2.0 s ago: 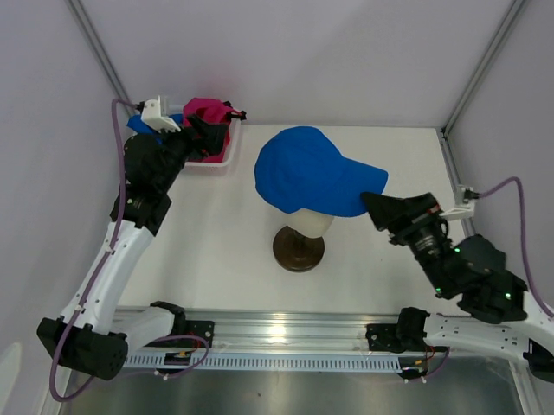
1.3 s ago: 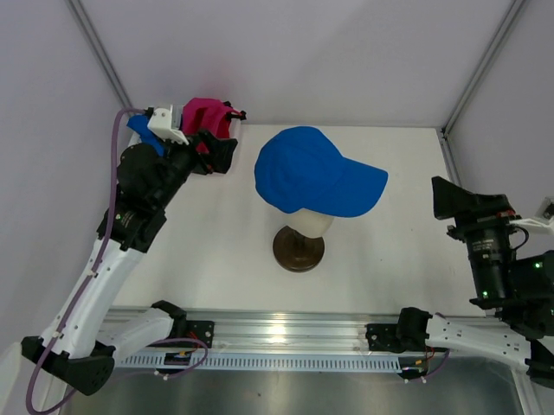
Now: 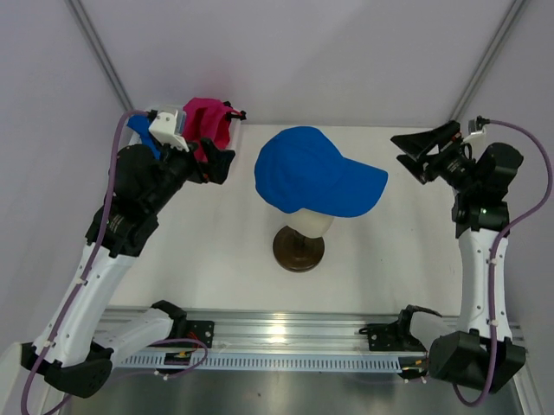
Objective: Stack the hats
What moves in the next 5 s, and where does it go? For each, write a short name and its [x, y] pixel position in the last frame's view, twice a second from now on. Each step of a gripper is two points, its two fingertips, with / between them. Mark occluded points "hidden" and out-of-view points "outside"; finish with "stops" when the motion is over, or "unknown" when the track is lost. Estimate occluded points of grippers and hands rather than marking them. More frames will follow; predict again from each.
blue baseball cap: [318, 172] [318, 172] [317, 175] [316, 179] [315, 180] [314, 182] [313, 182] [312, 184] stops
robot's left gripper: [199, 143]/[233, 151] [200, 145]/[233, 152] [200, 146]/[234, 153] [224, 142]/[255, 152] [230, 135]/[261, 144] [244, 126]/[273, 136] [215, 154]/[235, 159] [253, 178]/[259, 180] [258, 160]/[264, 161] [250, 156]/[257, 157] [197, 137]/[224, 136]
robot's right gripper: [393, 138]/[399, 155] [382, 145]/[373, 171] [369, 155]/[367, 160] [373, 167]/[373, 167] [360, 180]/[360, 180] [364, 175]/[367, 179] [367, 151]/[376, 157] [355, 174]/[362, 177] [352, 190]/[357, 193] [369, 183]/[387, 191] [365, 189]/[387, 202]

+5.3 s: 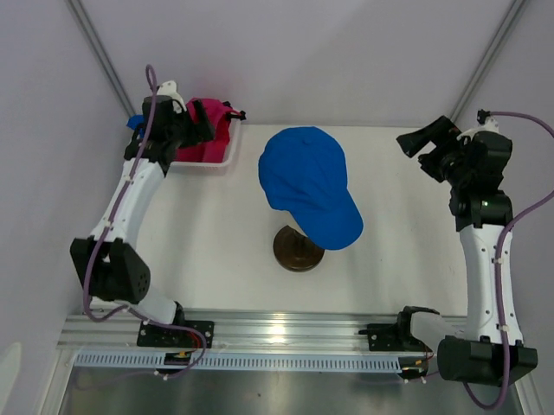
pink baseball cap: [209, 128] [210, 128] [212, 129] [210, 129] [206, 130] [204, 130] [200, 85] [205, 48] [258, 65] [271, 77] [270, 104]
robot's left gripper: [185, 135]/[212, 129] [162, 120]/[186, 121] [173, 132]/[192, 135] [170, 133]/[191, 136] [170, 138]/[190, 142] [176, 139]/[178, 140] [150, 93]/[150, 93] [175, 78]/[175, 78] [232, 69]/[232, 69] [255, 93]/[255, 93] [257, 117]/[257, 117]
robot's right gripper: [399, 138]/[419, 155] [393, 129]/[413, 145] [399, 104]/[419, 120] [397, 105]/[417, 122] [392, 110]/[412, 125] [395, 110]/[415, 126] [395, 80]/[414, 95] [371, 56]/[386, 68] [352, 64]/[365, 72] [321, 116]/[339, 101] [321, 157]/[336, 133]

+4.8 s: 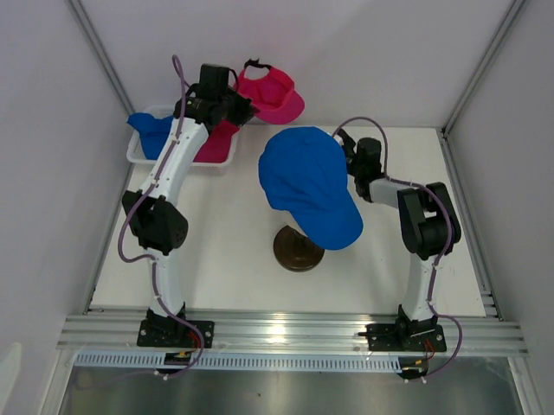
pink baseball cap: [270, 94] [272, 122] [280, 139] [287, 143] [294, 147] [297, 149] hidden hidden [287, 149] [338, 105] [370, 65]
robot's left gripper: [257, 111]/[257, 111] [260, 136]/[260, 136] [266, 146]/[266, 146] [280, 151]/[280, 151] [291, 167]/[291, 167] [289, 166]/[289, 166] [286, 167]/[286, 167] [284, 167]/[288, 159] [253, 157]/[265, 131] [215, 132]/[233, 110] [194, 116]/[218, 99]
robot's right gripper: [317, 162]/[331, 139] [324, 152]/[338, 127] [304, 168]/[313, 141] [299, 180]/[304, 155] [296, 176]/[300, 156] [295, 168]/[295, 167] [301, 170]/[303, 161] [300, 171]/[300, 171] [299, 152]/[299, 152] [336, 121]/[336, 121] [374, 68]/[374, 68]

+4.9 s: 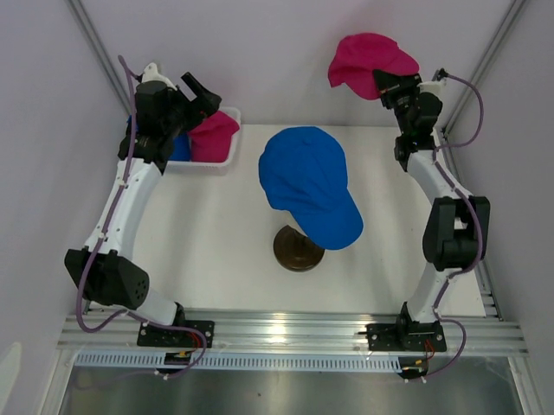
pink baseball cap: [373, 66] [347, 58] [315, 93] [306, 133] [314, 153] [317, 172] [316, 179] [316, 180] [316, 181] [315, 183] [312, 186]
robot's left gripper: [194, 115]/[218, 98] [186, 124]/[210, 108] [177, 123]/[200, 107] [169, 124]/[191, 108] [174, 124]/[194, 109] [175, 123]/[195, 109] [177, 124]/[196, 109] [192, 124]/[215, 112] [193, 119]/[217, 108] [196, 118]/[220, 108] [200, 119]/[223, 109]
robot's right gripper: [374, 71]/[374, 72] [367, 49]/[367, 49] [324, 107]/[324, 107] [317, 141]/[317, 141] [336, 163]/[336, 163] [331, 191]/[331, 191] [335, 200]/[335, 202] [345, 213]/[346, 218] [363, 208]/[363, 212] [360, 212]/[360, 212] [358, 221]/[358, 221]

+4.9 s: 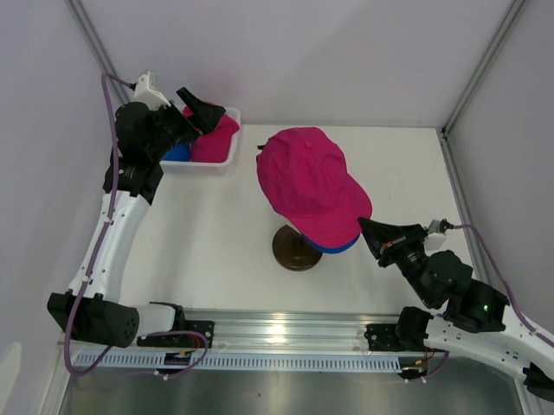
crumpled blue baseball cap: [161, 137] [161, 137] [161, 137] [161, 137] [161, 137] [161, 136] [161, 135] [155, 105] [226, 75] [270, 56] [281, 56]
robot's left gripper: [199, 119]/[223, 108] [189, 111]/[217, 100] [183, 108]/[210, 96] [143, 119]/[169, 105] [147, 127]/[173, 116] [136, 145]/[160, 134] [150, 130]/[152, 129] [136, 82]/[136, 82] [197, 30]/[197, 30] [272, 38]/[272, 38] [279, 41]/[279, 41]
robot's right gripper: [358, 221]/[358, 221] [374, 222]/[382, 239] [384, 156]/[416, 170] [382, 115]/[408, 127] [362, 128]/[384, 139] [361, 132]/[382, 143] [351, 127]/[371, 137] [356, 101]/[375, 108] [359, 70]/[369, 75] [362, 83]/[357, 93] [342, 99]/[335, 112]

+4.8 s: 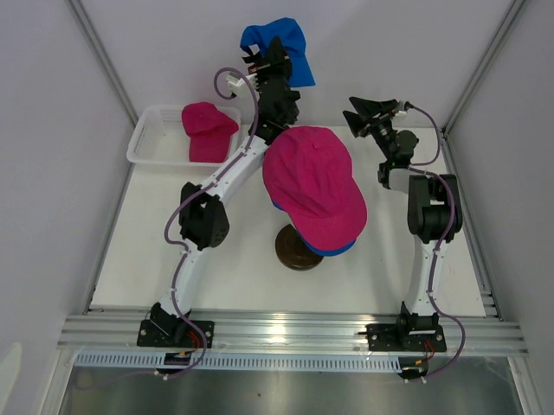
crumpled blue baseball cap: [278, 53] [283, 67] [276, 69] [290, 76] [311, 86] [326, 74] [325, 36] [290, 48] [301, 79] [321, 98] [303, 115]
robot's left gripper: [276, 39]/[276, 39] [285, 56]/[285, 56] [269, 56]/[269, 56] [283, 77]/[283, 77] [290, 92]/[290, 92] [243, 95]/[243, 74] [186, 85]/[219, 75] [182, 96]/[214, 94] [179, 100]/[209, 95] [182, 106]/[210, 99] [181, 108]/[210, 101]
robot's right gripper: [351, 97]/[345, 110] [339, 97]/[331, 110] [323, 100]/[313, 113] [315, 100]/[307, 111] [320, 106]/[320, 106] [346, 86]/[346, 86] [359, 44]/[359, 44] [301, 64]/[301, 64] [310, 90]/[310, 90] [320, 133]/[320, 133] [318, 135]/[318, 135]

